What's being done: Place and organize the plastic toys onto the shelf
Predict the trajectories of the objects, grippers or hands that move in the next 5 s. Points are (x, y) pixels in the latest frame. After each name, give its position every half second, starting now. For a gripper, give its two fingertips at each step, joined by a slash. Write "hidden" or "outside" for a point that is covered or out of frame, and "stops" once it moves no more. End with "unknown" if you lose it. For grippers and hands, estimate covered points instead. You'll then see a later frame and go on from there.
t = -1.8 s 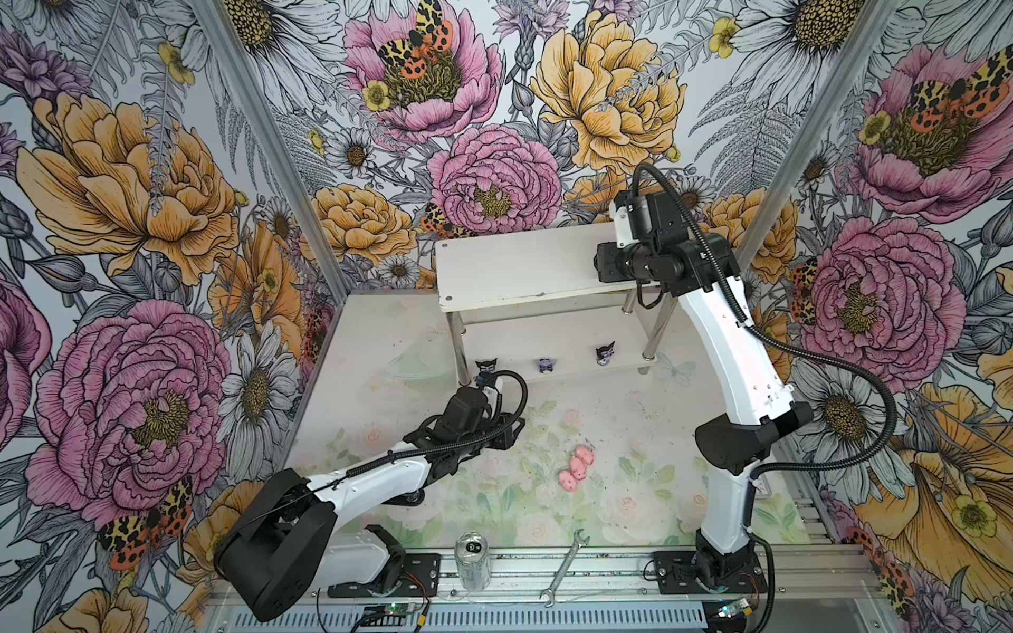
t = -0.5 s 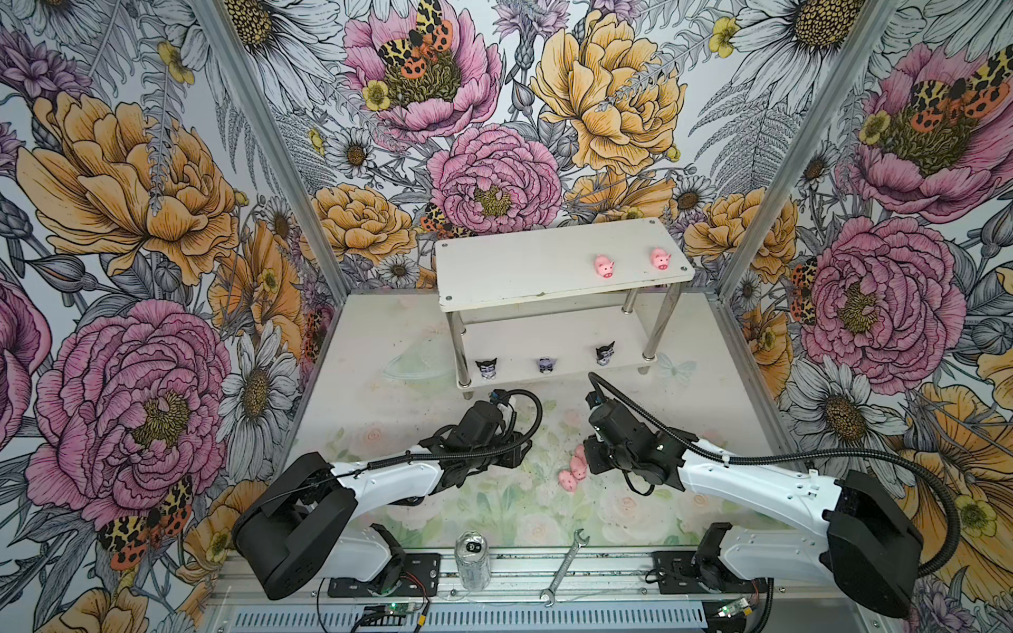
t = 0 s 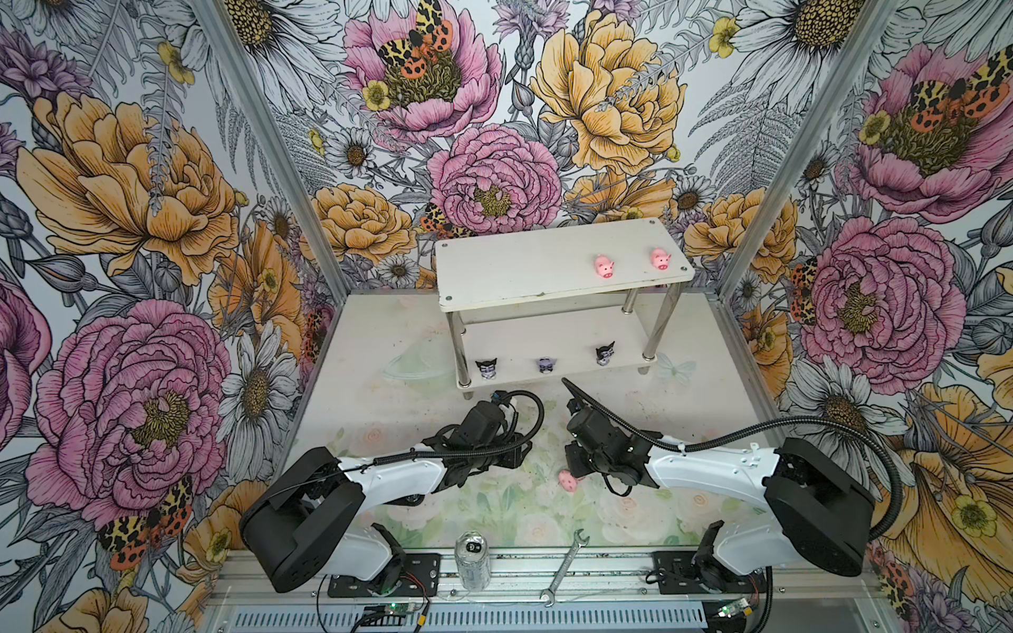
pink toy pig: hidden hidden (584, 454) hidden hidden (581, 445) hidden hidden hidden (569, 284) hidden
robot's right gripper: (570, 453)/(572, 452) (549, 461)/(551, 460) (586, 445)/(587, 445) (582, 465)/(583, 465) (577, 461)/(578, 460) (587, 438)/(602, 435) (573, 447)/(593, 438) (579, 443)/(588, 439) (590, 388)/(598, 386) (559, 287)/(566, 286) (551, 265)/(560, 263)

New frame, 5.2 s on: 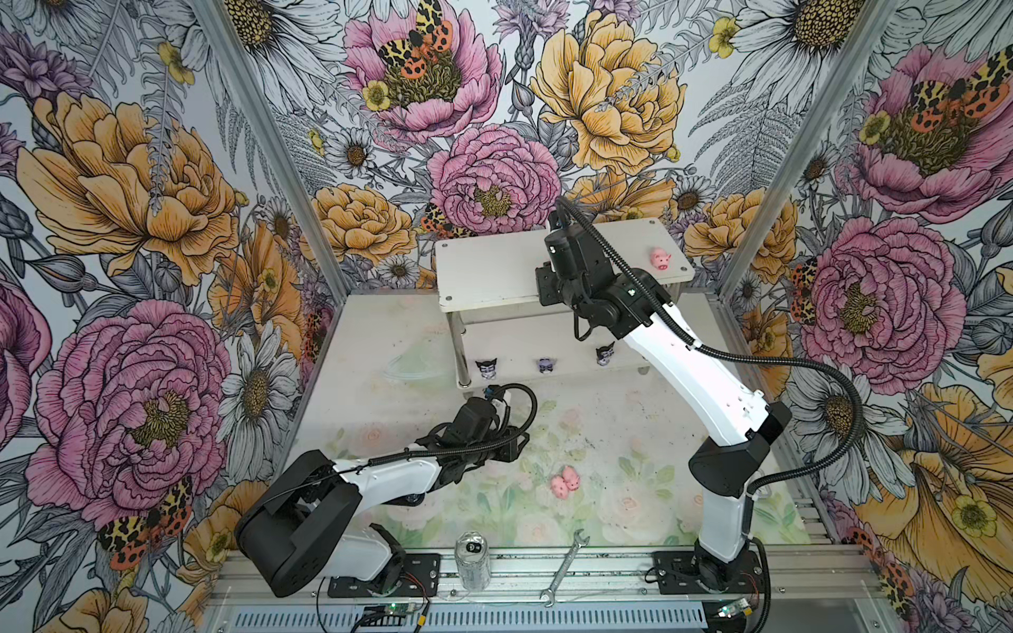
pink toy pig: (570, 476) (570, 476) (570, 476) (570, 476) (570, 476) (570, 476) hidden hidden (522, 331) hidden hidden
robot's left gripper: (515, 436)/(528, 438) (514, 436)/(528, 438) (514, 436)/(528, 438) (508, 431)/(521, 432) (508, 438)/(522, 440) (509, 437)/(523, 439) (506, 439)/(520, 441) (498, 437)/(512, 438) (490, 434)/(504, 436) stops
robot's right gripper: (551, 269)/(561, 267) (550, 271)/(566, 269) (545, 274)/(568, 270) (576, 292)/(598, 288) (585, 435)/(598, 429) (565, 473)/(584, 464) (566, 472)/(579, 467) (556, 445)/(563, 443) (519, 316)/(528, 312) (497, 277)/(505, 273) (505, 266)/(515, 262)

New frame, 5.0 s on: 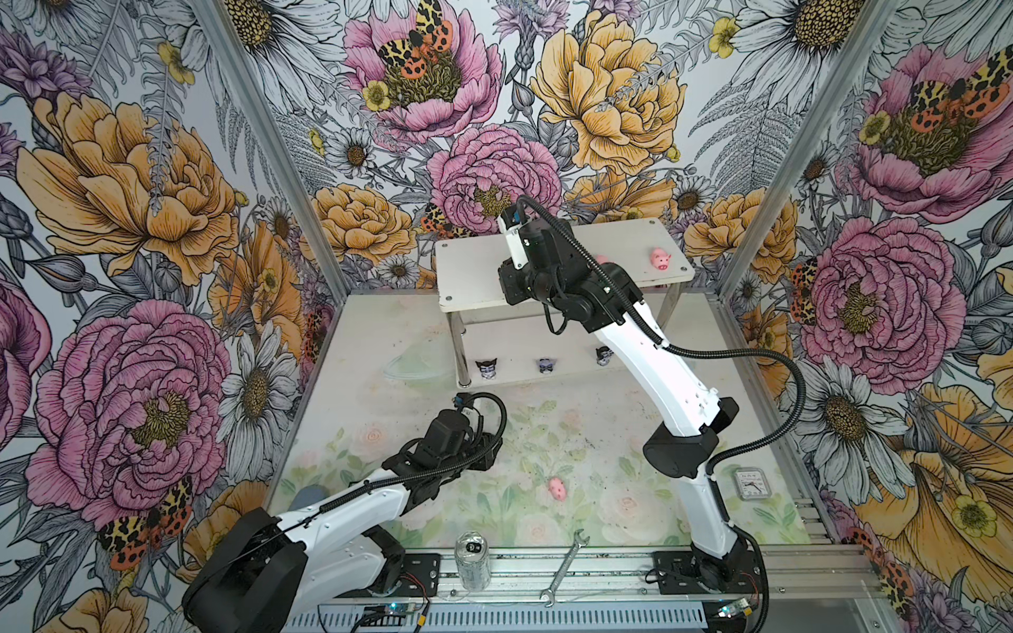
pink toy pig: hidden hidden hidden hidden (522, 339) hidden hidden (575, 467) (573, 465) (572, 464) (575, 457)
robot's left gripper: (486, 440)/(501, 441) (486, 442)/(501, 442) (486, 442)/(501, 442) (486, 440)/(501, 441) (488, 438)/(502, 438) (503, 444)/(517, 445) (517, 442)/(531, 443) (528, 435)/(542, 437) (530, 436)/(545, 438) (531, 438)/(545, 440) (536, 443)/(551, 446)
robot's right gripper: (505, 266)/(515, 262) (502, 267)/(518, 261) (500, 275)/(517, 268) (496, 276)/(504, 274) (544, 354)/(551, 351) (576, 450)/(588, 449) (567, 444)/(584, 447) (590, 452)/(591, 452) (582, 461)/(583, 461) (573, 463)/(574, 462) (582, 445)/(583, 446)

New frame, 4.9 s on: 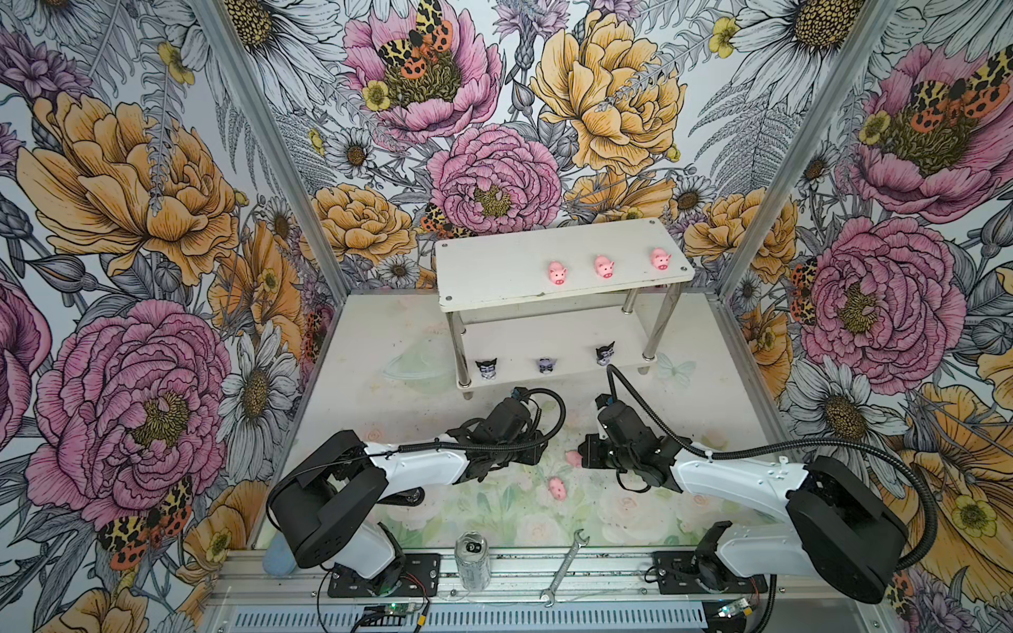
robot's left gripper: (533, 441)/(547, 444) (552, 443)/(573, 449) (550, 454)/(575, 461) (550, 452)/(572, 458) (550, 453)/(570, 458) (556, 454)/(564, 456) (536, 384)/(545, 386) (508, 296)/(519, 300) (504, 275)/(515, 279) (505, 267)/(515, 271) (498, 262)/(515, 267)
robot's right gripper: (579, 450)/(579, 450) (591, 445)/(592, 445) (572, 458)/(573, 458) (590, 462)/(591, 462) (610, 461)/(610, 462) stops

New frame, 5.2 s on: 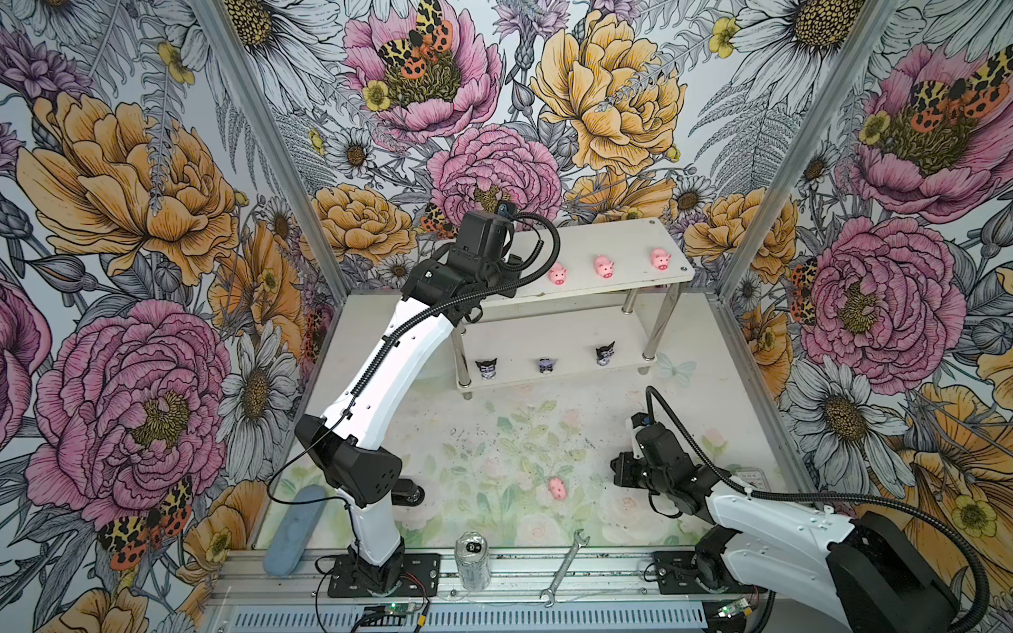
pink toy pig: (557, 487) (552, 489) (545, 490) (538, 492) hidden (529, 488) (530, 483) (531, 485) (533, 486) (533, 488) hidden
robot's left gripper: (495, 260)/(514, 266) (489, 254)/(519, 263) (468, 314)/(490, 320) (453, 361)/(474, 364) (447, 363)/(469, 365) (454, 364)/(475, 365) (455, 367)/(476, 368) (462, 379)/(482, 380) (488, 398)/(510, 401) (523, 456)/(546, 466) (522, 483)/(543, 492)
robot's right gripper: (612, 464)/(613, 464) (611, 465)/(612, 465) (571, 485)/(581, 481) (547, 490)/(558, 484) (519, 496)/(524, 493) (535, 497)/(536, 497) (560, 468)/(561, 467) (528, 481)/(529, 480) (545, 492)/(545, 492) (567, 481)/(568, 481) (609, 460)/(609, 460)

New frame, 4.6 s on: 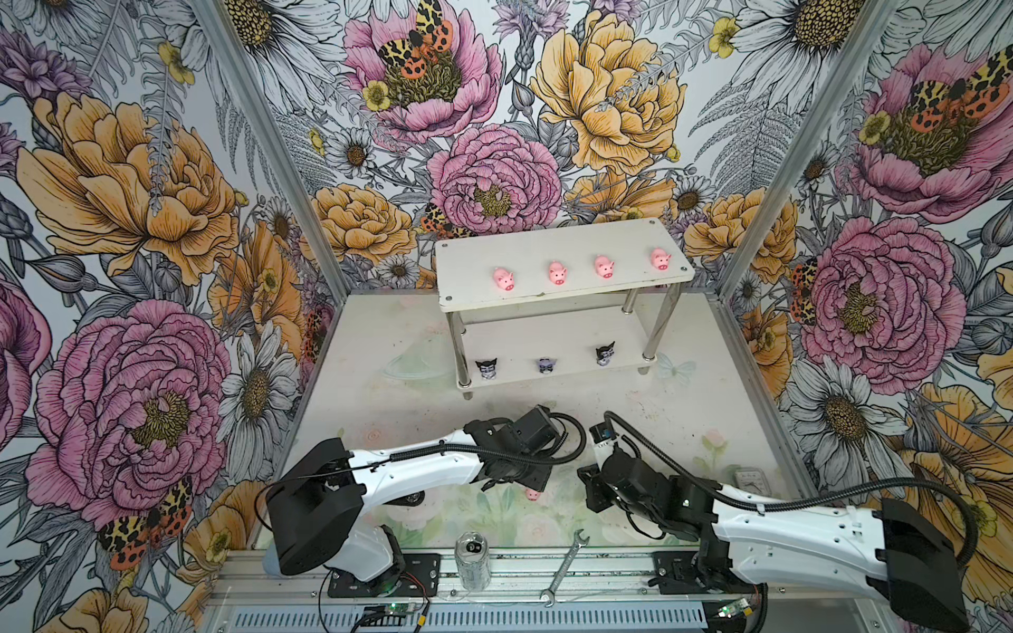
robot's left gripper: (525, 465)/(548, 475) (524, 487)/(541, 494) (523, 486)/(531, 489) (457, 362)/(468, 363) (456, 289)/(468, 291) (454, 281)/(465, 282) (455, 281)/(464, 282) (450, 284)/(461, 285) (452, 288)/(465, 289) (456, 287)/(470, 287) (448, 280)/(479, 281)
robot's right gripper: (578, 473)/(579, 472) (609, 463)/(610, 463) stops

